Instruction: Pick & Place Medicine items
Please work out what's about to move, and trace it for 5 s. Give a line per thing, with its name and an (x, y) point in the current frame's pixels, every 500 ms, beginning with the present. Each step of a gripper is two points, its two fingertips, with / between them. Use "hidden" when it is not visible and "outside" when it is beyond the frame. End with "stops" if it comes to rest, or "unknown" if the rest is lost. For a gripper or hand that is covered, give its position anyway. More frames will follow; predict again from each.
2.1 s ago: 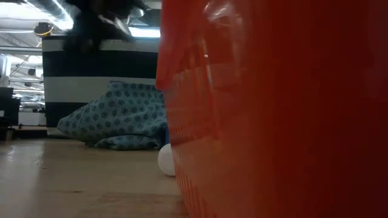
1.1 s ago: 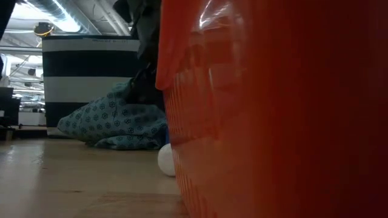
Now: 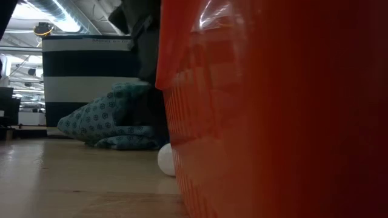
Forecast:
white rounded object: (173, 160) (168, 134) (165, 119) hidden hidden hidden hidden hidden hidden hidden hidden
black robot gripper: (186, 159)/(170, 153) (180, 132)/(165, 127) (177, 116)/(162, 111) outside outside outside outside outside outside outside outside

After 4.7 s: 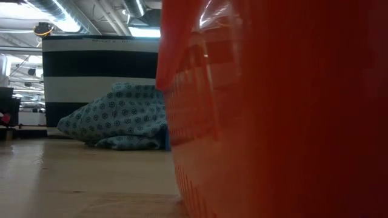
blue patterned cloth: (120, 119) (120, 119) (120, 119) (120, 119) (120, 119) (120, 119) (121, 121) (123, 124) (127, 126) (137, 118) (154, 94)
black robot gripper: outside outside outside outside (28, 27)/(38, 13) (99, 44)/(101, 26) (110, 84)/(116, 72) (107, 121)/(116, 114) (118, 135)/(124, 129) (141, 105)/(144, 102) (155, 64)/(158, 61)

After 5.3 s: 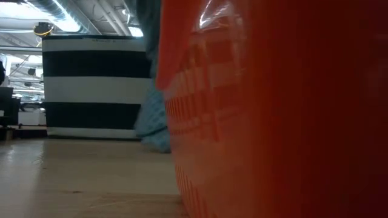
blue patterned cloth: (162, 79) hidden (149, 13) (140, 17) (125, 22) hidden hidden hidden hidden hidden hidden

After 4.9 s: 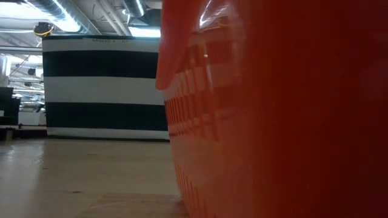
black robot gripper: outside outside outside outside (87, 37)/(86, 24) (90, 59)/(92, 47) (94, 81)/(97, 70) (96, 87)/(98, 80) (98, 83)/(97, 81) stops

